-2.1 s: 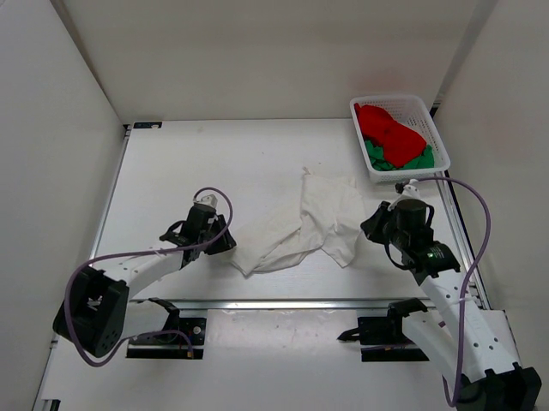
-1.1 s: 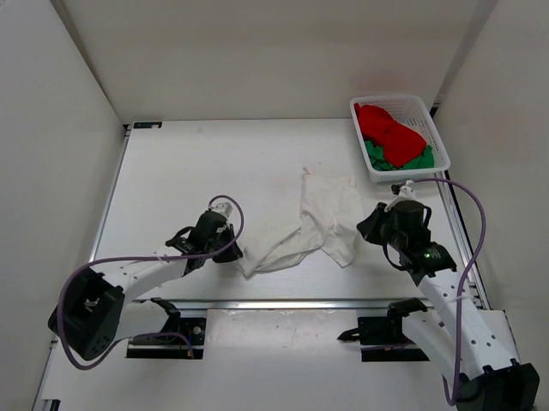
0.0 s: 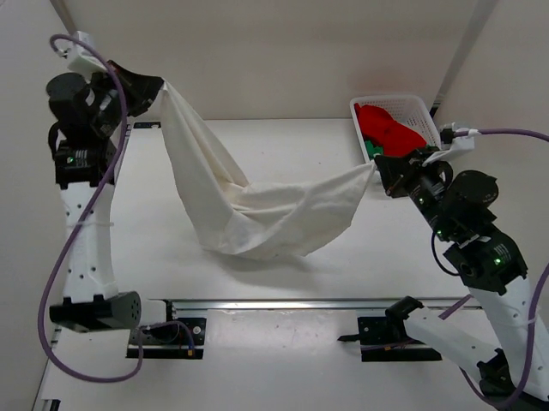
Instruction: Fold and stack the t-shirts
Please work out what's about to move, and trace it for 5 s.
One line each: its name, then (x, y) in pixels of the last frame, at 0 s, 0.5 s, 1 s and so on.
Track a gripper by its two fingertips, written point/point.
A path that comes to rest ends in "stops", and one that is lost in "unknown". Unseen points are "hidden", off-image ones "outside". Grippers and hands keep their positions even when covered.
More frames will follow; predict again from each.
white t-shirt: (254, 199) (276, 197) (275, 198) (274, 199) (274, 199) (282, 188) (297, 167) (289, 156) (271, 149) (259, 134) (261, 160)
robot's left gripper: (162, 78)/(162, 78) (208, 128)/(213, 125) (206, 211)/(211, 208) (202, 231)/(208, 225) (205, 226)/(209, 223) (208, 222)/(208, 222) (162, 106)/(162, 106) (146, 94)/(146, 94) (180, 99)/(180, 99) (123, 70)/(123, 70) (161, 196)/(161, 196)
robot's right gripper: (373, 155)/(376, 155) (342, 157)/(344, 158) (343, 173)/(346, 174) (331, 188)/(333, 189) (330, 188)/(332, 188) (331, 188)/(333, 188) (385, 107)/(389, 108) (399, 62)/(403, 62) (348, 81)/(351, 82) (392, 30)/(395, 30) (357, 199)/(359, 199)

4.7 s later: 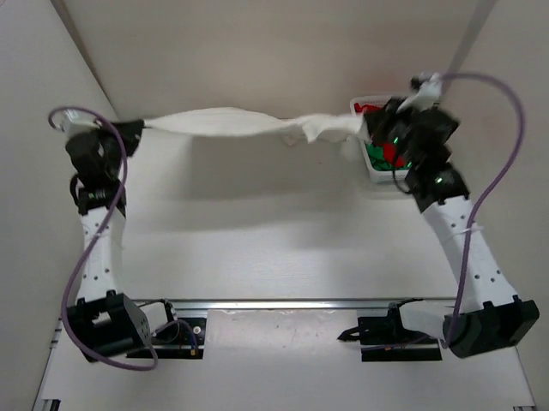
white t-shirt: (256, 126) (264, 181) (282, 204) (276, 186) (251, 85) (253, 160) (254, 188) (251, 187) (250, 180) stops
robot's left gripper: (140, 121)/(140, 121) (157, 156)/(157, 156) (123, 81)/(123, 81) (172, 113)/(172, 113) (102, 39)/(102, 39) (163, 207)/(163, 207) (160, 234)/(160, 234) (164, 226)/(164, 226) (154, 214)/(154, 214) (150, 212)/(150, 212) (151, 202)/(155, 193)
robot's right gripper: (364, 112)/(367, 112) (366, 142)/(369, 142) (409, 24)/(414, 25) (342, 65)/(345, 65) outside (345, 216)/(348, 216) (354, 246)/(356, 247) (349, 214)/(351, 215) (334, 158)/(336, 159) (321, 139)/(323, 140) (322, 138)/(329, 139)

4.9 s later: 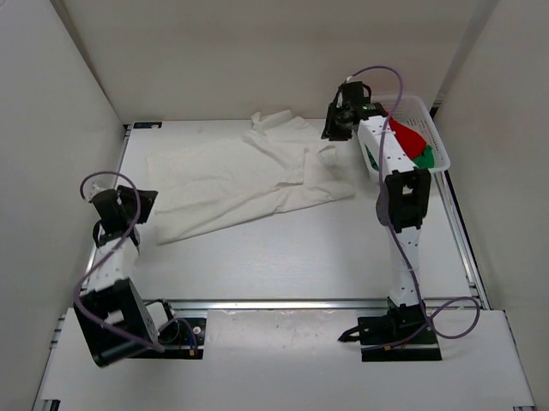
white t-shirt: (248, 177) (248, 177) (248, 177) (258, 181) (270, 194) (274, 202) (274, 202) (274, 202) (274, 202) (274, 202) (274, 207)
robot's left gripper: (151, 202)/(155, 193) (167, 245)/(171, 233) (171, 237)/(171, 235) (170, 228)/(170, 228) (172, 238)/(172, 238) (174, 240)/(180, 232) (244, 231)/(244, 231) (237, 235)/(237, 235) (238, 234)/(238, 234) (236, 232)/(236, 232) (226, 242)/(226, 242)
robot's right gripper: (322, 138)/(329, 139) (352, 188)/(361, 192) (344, 190)/(352, 195) (351, 199)/(353, 201) (372, 246)/(374, 248) (372, 228)/(384, 237) (326, 226)/(334, 228) (319, 224)/(324, 226) (307, 197)/(309, 197) (308, 207)/(311, 208) (317, 239)/(319, 239)

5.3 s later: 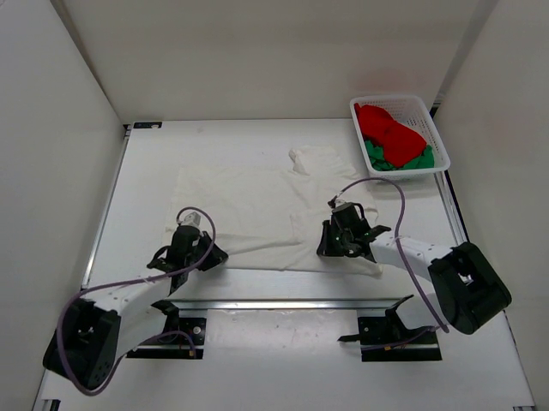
robot's left gripper: (225, 255)/(225, 255) (225, 188)/(225, 188) (186, 171)/(188, 169) (191, 171)/(193, 170) (191, 170)/(193, 169) (194, 175)/(195, 173) (191, 174)/(193, 172) (182, 171)/(183, 169) (180, 171)/(181, 170) (179, 172)/(180, 170) (167, 169)/(172, 164)
robot's right gripper: (317, 252)/(320, 252) (313, 177)/(315, 178) (320, 146)/(323, 147) (322, 146)/(335, 148) (318, 145)/(320, 146) (312, 163)/(314, 163) (329, 180)/(337, 180) (312, 218)/(319, 216) (312, 216)/(321, 214) (314, 218)/(318, 217) (319, 210)/(321, 209)

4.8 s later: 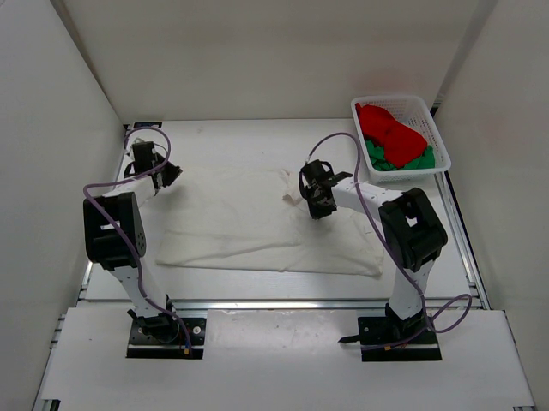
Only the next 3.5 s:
white t-shirt: (271, 222) (271, 222) (271, 222) (271, 222) (271, 222) (271, 224) (271, 227) (271, 234)
robot's left gripper: (178, 173)/(179, 171) (166, 167)/(174, 160) (175, 169)/(182, 164) (177, 169)/(182, 166) (181, 166)/(181, 166) (181, 172)/(181, 172) (174, 169)/(174, 169) (164, 199)/(164, 199)
robot's right gripper: (316, 217)/(319, 216) (321, 200)/(323, 199) (322, 195)/(325, 195) (324, 193)/(326, 193) (322, 191)/(325, 191) (338, 190)/(341, 190) (356, 206)/(359, 206) (357, 221)/(359, 221)

